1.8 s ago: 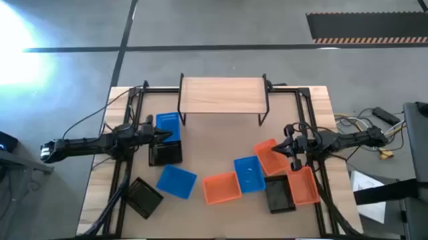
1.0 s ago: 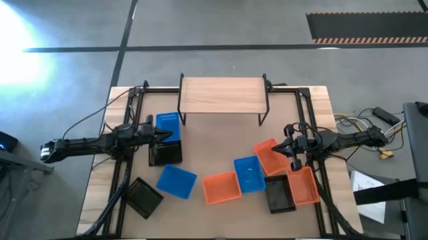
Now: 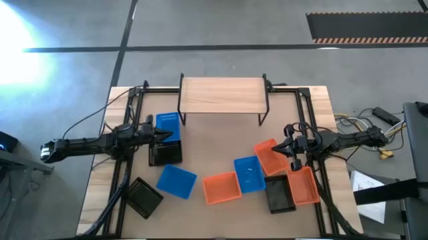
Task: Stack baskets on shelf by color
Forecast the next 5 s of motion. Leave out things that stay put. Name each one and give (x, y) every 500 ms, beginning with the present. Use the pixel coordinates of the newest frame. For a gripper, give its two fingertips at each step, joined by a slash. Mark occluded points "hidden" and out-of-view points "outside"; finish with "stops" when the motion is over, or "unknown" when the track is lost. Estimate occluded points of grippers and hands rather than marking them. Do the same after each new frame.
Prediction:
blue plastic basket: (249, 174) (249, 174) (249, 174) (249, 174) (249, 174) (249, 174) (248, 167) (247, 138) (251, 99) (255, 93) (255, 93)
robot's right gripper: (271, 150)/(271, 150) (271, 150)/(271, 150) (284, 138)/(284, 138) (260, 156)/(259, 156) (255, 181)/(254, 175) (254, 196)/(253, 189) (255, 190)/(255, 189) (249, 160)/(249, 160) (250, 107)/(250, 107) (256, 108)/(256, 108) (259, 106)/(259, 103)

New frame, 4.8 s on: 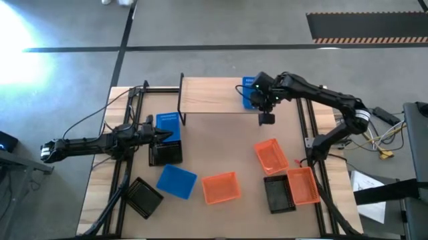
orange plastic basket: (221, 187) (221, 187) (221, 187) (221, 187) (221, 187) (221, 175) (212, 133) (226, 88) stops
robot's right gripper: (257, 107)/(257, 106) (262, 105)/(263, 100) (251, 155)/(250, 151) (239, 190)/(238, 187) (239, 184)/(233, 181) (235, 182)/(234, 182) (222, 145)/(222, 145) (229, 102)/(229, 102) (225, 103)/(225, 102) (225, 108)/(226, 103) (216, 169)/(216, 165)

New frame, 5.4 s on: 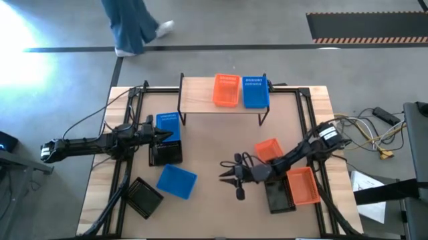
blue plastic basket: (177, 181) (177, 181) (177, 181) (177, 181) (179, 182) (188, 183) (201, 150) (194, 103) (195, 94) (197, 90) (197, 89)
robot's left gripper: (173, 133)/(173, 133) (171, 135)/(171, 135) (190, 165)/(190, 165) (192, 184)/(194, 186) (189, 185)/(195, 192) (192, 209)/(192, 210) (200, 151)/(200, 152) (192, 108)/(192, 109) (196, 107)/(196, 107) (194, 98)/(194, 102) (185, 93)/(186, 101)
robot's right gripper: (219, 178)/(219, 176) (219, 178)/(219, 177) (220, 179)/(220, 177) (221, 180)/(221, 178) (225, 187)/(225, 185) (227, 187)/(227, 186) (227, 186)/(226, 185) (226, 184)/(226, 182) stops

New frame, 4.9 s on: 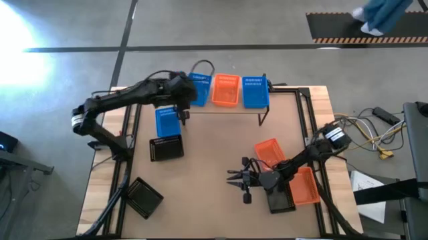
orange plastic basket: (271, 157) (271, 157) (271, 157) (270, 156) (269, 155) (267, 153) (248, 148) (228, 111) (223, 85) stops
robot's left gripper: (188, 91)/(189, 98) (188, 124)/(189, 132) (204, 157)/(204, 165) (219, 165)/(219, 173) (219, 166)/(219, 173) (219, 166)/(219, 173) (215, 166)/(215, 173) (211, 167)/(212, 174) (212, 168)/(212, 175) stops
robot's right gripper: (227, 182)/(227, 180) (238, 188)/(237, 186) (272, 173)/(272, 170) (280, 171)/(279, 165) (276, 172)/(276, 169) (274, 171)/(273, 165) (258, 174)/(258, 174) (228, 123)/(228, 123) (225, 97)/(225, 97) (225, 98)/(226, 94) (226, 127)/(226, 121)

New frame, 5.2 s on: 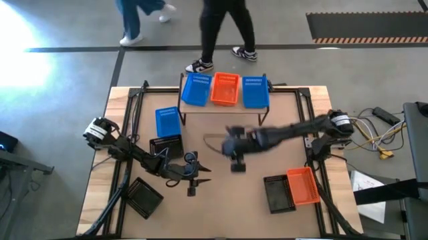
black plastic basket: (167, 148) (167, 148) (167, 148) (167, 148) (167, 148) (167, 149) (169, 153) (180, 161) (201, 167) (209, 165) (209, 165)
robot's left gripper: (211, 172)/(211, 179) (207, 170)/(207, 177) (170, 154)/(173, 160) (155, 162)/(158, 167) (158, 156)/(163, 160) (168, 161)/(170, 166) (171, 165)/(172, 167) (177, 170)/(177, 170) (199, 178)/(199, 178) (204, 172)/(203, 177) (192, 162)/(192, 169)
robot's right gripper: (227, 152)/(227, 148) (229, 176)/(229, 174) (225, 174)/(226, 172) (227, 176)/(227, 174) (227, 176)/(227, 174) (224, 171)/(225, 169) (223, 169)/(223, 167) (229, 167)/(229, 165) (241, 153)/(241, 151) (253, 110)/(255, 102) (254, 108)/(254, 104)

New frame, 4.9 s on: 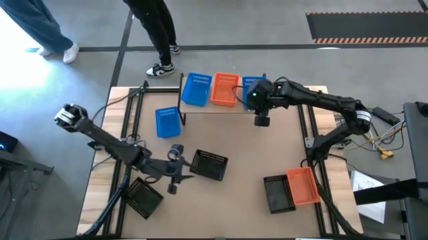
blue plastic basket: (255, 93) (235, 78) (209, 76) (201, 80) (199, 79) (199, 87) stops
black plastic basket: (280, 194) (280, 194) (280, 194) (280, 194) (280, 194) (280, 194) (280, 194) (280, 194) (278, 193) (268, 176) (256, 110)
robot's left gripper: (196, 166)/(195, 174) (183, 157)/(184, 164) (186, 157)/(188, 163) (190, 160)/(191, 166) stops
robot's right gripper: (254, 108)/(254, 103) (249, 92)/(249, 92) (198, 91)/(198, 91) (201, 94)/(201, 94) (197, 94)/(197, 94) (200, 98)/(201, 92) (227, 165)/(227, 160) (263, 208)/(264, 205) (282, 218)/(281, 210) (254, 200)/(254, 200) (242, 123)/(242, 123)

